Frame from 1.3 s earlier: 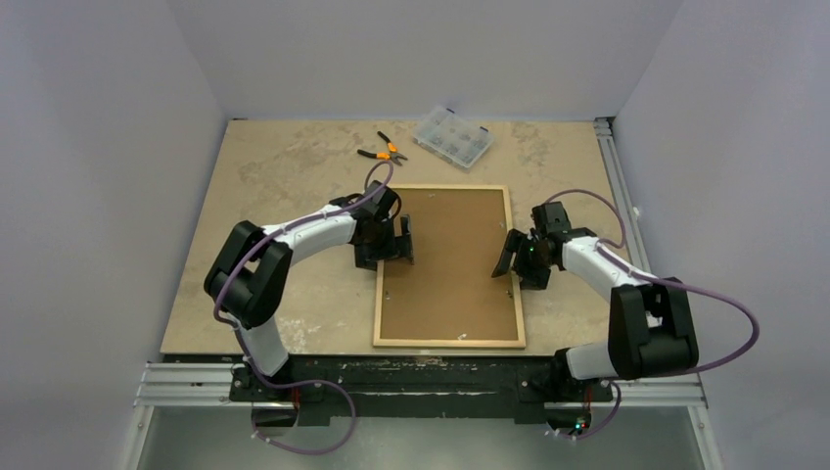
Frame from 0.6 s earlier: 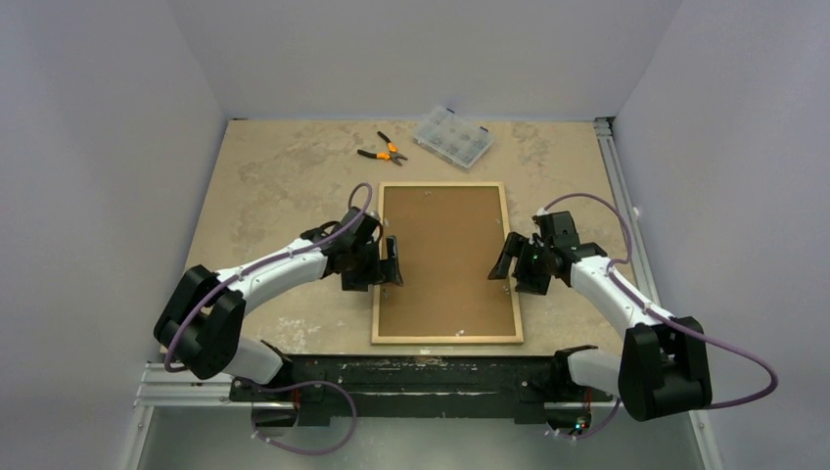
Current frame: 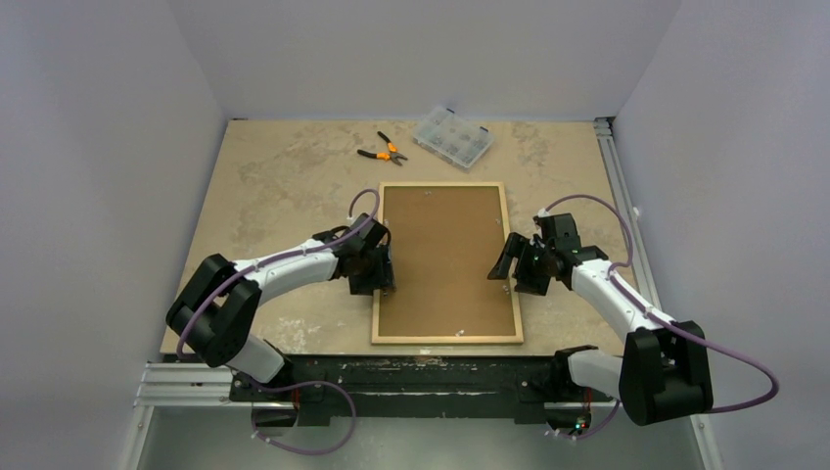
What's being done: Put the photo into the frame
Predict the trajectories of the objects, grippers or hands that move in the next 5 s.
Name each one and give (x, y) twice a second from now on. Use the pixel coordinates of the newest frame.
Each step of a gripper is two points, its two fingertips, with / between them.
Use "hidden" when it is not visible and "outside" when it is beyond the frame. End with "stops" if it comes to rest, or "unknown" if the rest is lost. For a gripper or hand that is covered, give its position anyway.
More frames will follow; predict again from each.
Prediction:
wooden picture frame with brown backing: (446, 262) (446, 262) (446, 262) (446, 262) (446, 262) (446, 262) (446, 262) (429, 259) stops
robot's left gripper: (376, 292)/(394, 288) (377, 291)/(383, 289) (377, 289)/(381, 289) (370, 289)/(396, 285) (355, 290)/(382, 282) (353, 293)/(380, 285) (360, 297)/(385, 289) (352, 300)/(378, 292) stops
robot's right gripper: (489, 277)/(511, 288) (489, 277)/(511, 288) (489, 277)/(511, 288) (488, 277)/(510, 288) (467, 280)/(488, 290) (481, 272)/(506, 282) (493, 287)/(518, 298) (473, 295)/(493, 300) (483, 287)/(501, 295) (486, 290)/(493, 294) (488, 291)/(492, 293)

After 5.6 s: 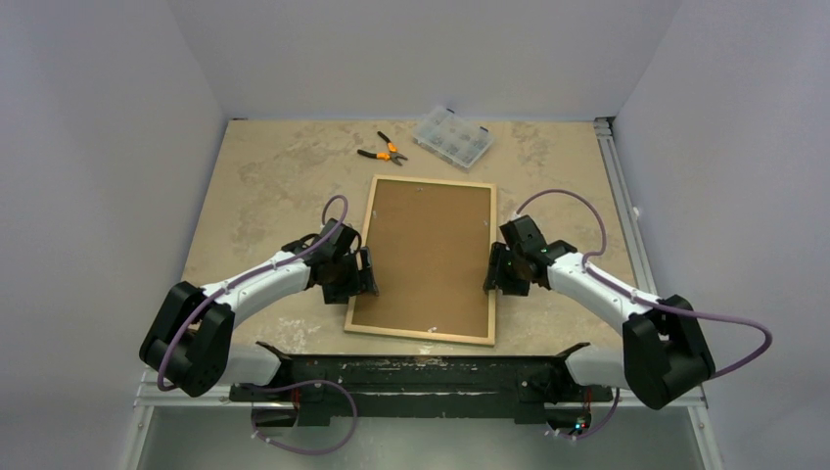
robot's left gripper: (352, 300)/(377, 293) (352, 300)/(377, 293) (352, 300)/(376, 293) (354, 301)/(378, 295) (363, 305)/(389, 300) (358, 295)/(378, 290) (367, 289)/(374, 287) (367, 289)/(374, 287) (370, 296)/(372, 296) (352, 283)/(381, 279) (360, 239)/(385, 232)
robot's right gripper: (485, 287)/(500, 291) (481, 291)/(494, 293) (486, 291)/(492, 292) (487, 291)/(493, 292) (485, 285)/(510, 291) (487, 285)/(507, 290) (497, 291)/(515, 294) (504, 291)/(505, 291) (504, 294)/(505, 294) (480, 277)/(509, 281) (483, 256)/(510, 265)

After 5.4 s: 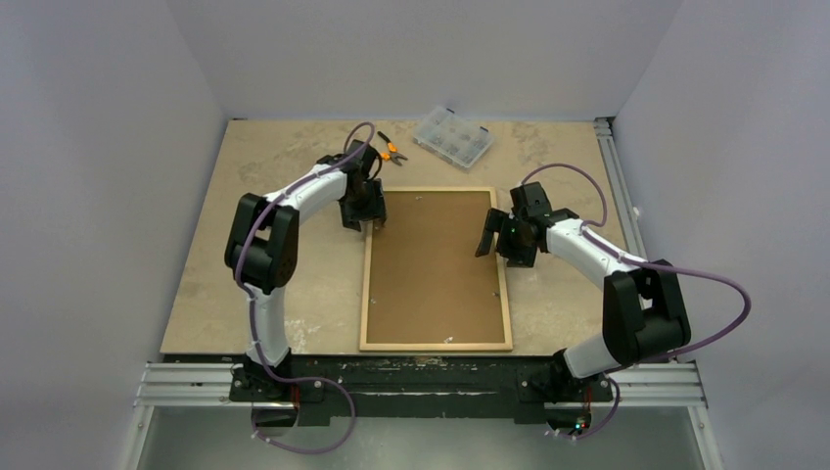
wooden picture frame with brown backing: (434, 267) (434, 267) (434, 267) (425, 281) (423, 283) (423, 283) (423, 283) (431, 274) (437, 266) (440, 267) (447, 272)
robot's left gripper: (363, 229)/(382, 224) (370, 225)/(372, 225) (360, 250)/(381, 244) (357, 287)/(378, 281) (350, 271)/(371, 264) (353, 276)/(372, 268) (353, 276)/(371, 269) (353, 275)/(373, 267) (332, 293)/(355, 285) (341, 313)/(358, 306) (358, 292)/(360, 291)
robot's right gripper: (478, 254)/(505, 263) (480, 254)/(507, 263) (478, 254)/(504, 262) (460, 270)/(487, 272) (461, 257)/(487, 259) (471, 240)/(493, 242) (481, 239)/(482, 239) (496, 246)/(497, 246) (513, 256)/(513, 256) (513, 268)/(514, 269) (510, 271)/(529, 289)

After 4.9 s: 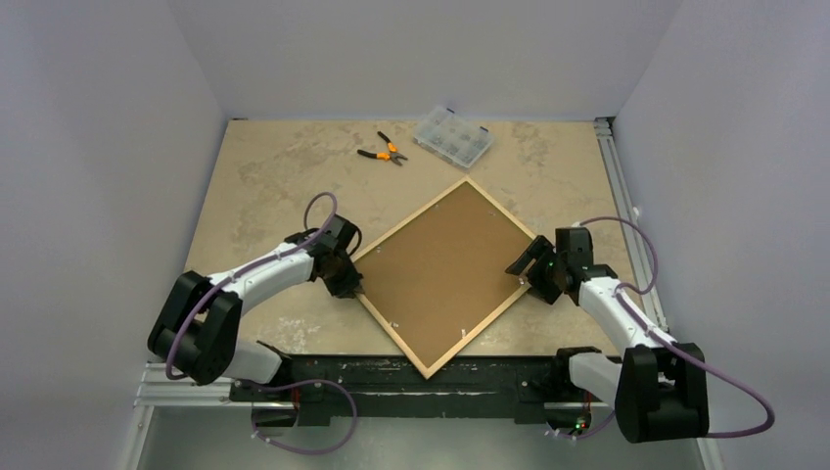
wooden picture frame with brown backing: (446, 271) (452, 274) (453, 275) (451, 275) (450, 277) (449, 281) (449, 285) (443, 290) stops
robot's left gripper: (358, 294)/(359, 293) (355, 269)/(358, 269) (348, 261)/(374, 255) (362, 285)/(382, 275) (359, 264)/(380, 254) (348, 275)/(372, 266) (358, 290)/(381, 282) (350, 304)/(373, 297) (349, 296)/(366, 290) stops
robot's right gripper: (509, 270)/(527, 288) (541, 237)/(568, 255) (523, 256)/(550, 270) (515, 261)/(540, 272) (510, 268)/(534, 282) (508, 259)/(533, 271) (507, 267)/(531, 277) (506, 281)/(529, 291) stops

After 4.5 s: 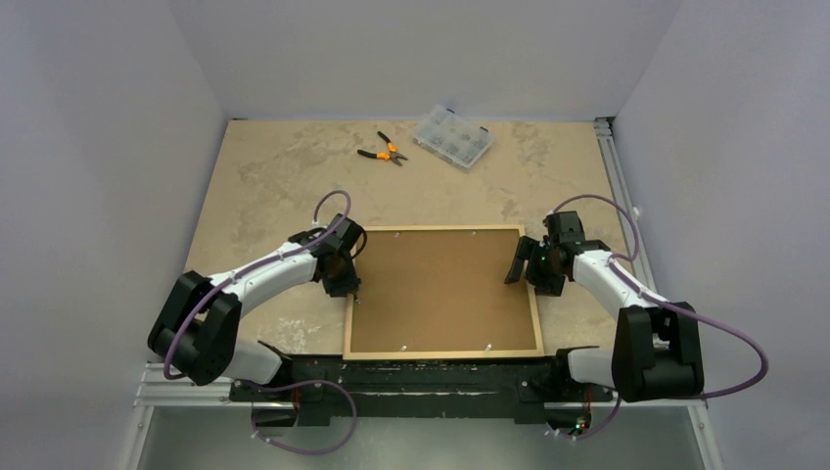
robot's left gripper: (350, 294)/(355, 293) (345, 298)/(362, 293) (350, 297)/(351, 296) (341, 304)/(360, 298) (336, 310)/(354, 304) (339, 298)/(364, 292) stops
robot's right gripper: (505, 281)/(529, 291) (505, 281)/(529, 291) (504, 281)/(527, 291) (500, 279)/(523, 289) (497, 278)/(519, 288) (504, 270)/(527, 279) (507, 272)/(519, 274) (515, 270)/(517, 271) (503, 264)/(523, 268) (513, 263)/(516, 264) (499, 259)/(520, 264)

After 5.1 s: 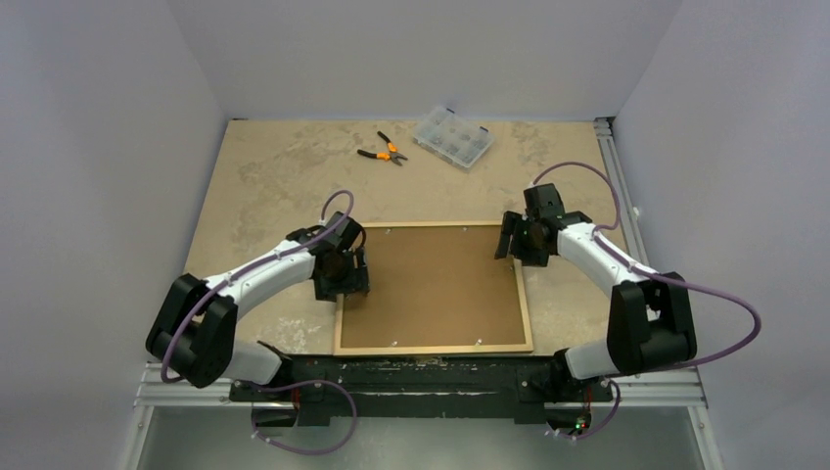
wooden picture frame with brown backing: (433, 287) (433, 287) (433, 287) (433, 287) (418, 286) (403, 283) (396, 283) (388, 262) (386, 260) (383, 249) (376, 238)
robot's left gripper: (339, 299)/(365, 293) (345, 293)/(370, 286) (341, 260)/(366, 253) (332, 273)/(357, 268) (339, 282)/(368, 280) (345, 294)/(377, 297) (381, 308)/(408, 329) (411, 317)/(434, 353) (406, 306)/(427, 333) (403, 298)/(410, 307) (390, 279)/(395, 284)
robot's right gripper: (498, 256)/(520, 262) (497, 271)/(519, 278) (480, 270)/(500, 277) (503, 280)/(524, 288) (493, 297)/(508, 302) (473, 301)/(491, 305) (482, 309)/(483, 309) (474, 283)/(476, 283) (471, 283)/(473, 284) (466, 272)/(467, 273) (453, 236)/(477, 240)

